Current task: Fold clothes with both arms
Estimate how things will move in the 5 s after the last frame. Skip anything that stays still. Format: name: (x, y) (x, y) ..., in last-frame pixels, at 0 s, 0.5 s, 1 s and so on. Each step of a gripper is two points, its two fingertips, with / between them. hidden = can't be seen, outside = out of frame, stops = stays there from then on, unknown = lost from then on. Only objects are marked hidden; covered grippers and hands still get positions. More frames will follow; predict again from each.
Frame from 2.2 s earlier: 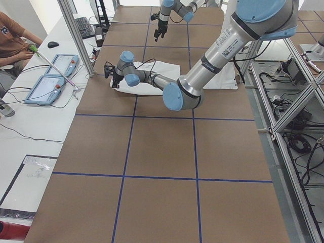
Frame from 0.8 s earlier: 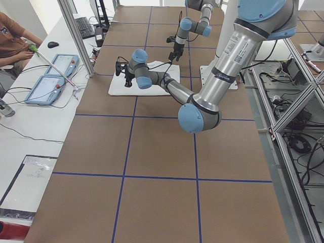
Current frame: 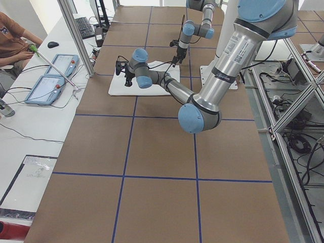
white shirt: (145, 79) (145, 79) (145, 79) (146, 79) (148, 78) (149, 77) (149, 77) (149, 77) (151, 77) (158, 76) (160, 76)
robot's left gripper: (126, 85)/(126, 78) (127, 86)/(127, 78) (129, 85)/(129, 77) (151, 83)/(149, 75) (181, 89)/(177, 82) (183, 92)/(179, 86) (181, 94)/(178, 88) (181, 95)/(179, 91) (181, 89)/(180, 89) (188, 78)/(188, 78) (194, 66)/(194, 66)
robot's right gripper: (174, 67)/(180, 64) (175, 68)/(178, 66) (176, 67)/(177, 67) (178, 63)/(179, 63) (179, 62)/(179, 62) (179, 62)/(179, 62) (179, 62)/(179, 62) (179, 62)/(179, 61) (179, 61)/(179, 61) (186, 59)/(186, 59) (190, 51)/(191, 51)

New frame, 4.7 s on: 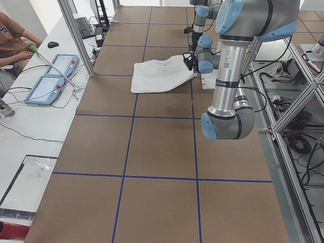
white shirt: (162, 75) (159, 77) (155, 77) (152, 77) (149, 76) stops
robot's left gripper: (194, 72)/(194, 72) (183, 66)/(183, 65) (155, 74)/(155, 73) (138, 85)/(138, 85) (128, 92)/(127, 84) (130, 95)/(132, 85) (134, 113)/(141, 103) (125, 136)/(135, 125) (128, 161)/(137, 146) (130, 166)/(137, 150) (130, 168)/(138, 151)
robot's right gripper: (192, 56)/(192, 56) (180, 51)/(180, 51) (155, 54)/(155, 54) (141, 60)/(141, 60) (127, 51)/(132, 49) (132, 37)/(137, 33) (144, 19)/(146, 15) (155, 9)/(155, 4) (158, 7)/(158, 3) stops

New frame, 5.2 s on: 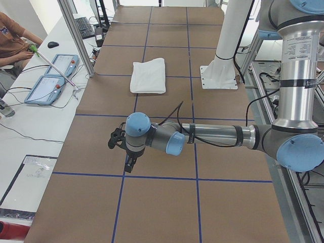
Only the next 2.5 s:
robot's left gripper: (130, 169)/(138, 152) (130, 168)/(138, 151) (131, 168)/(139, 151) (132, 167)/(139, 151) (131, 162)/(139, 146) (129, 159)/(137, 143)

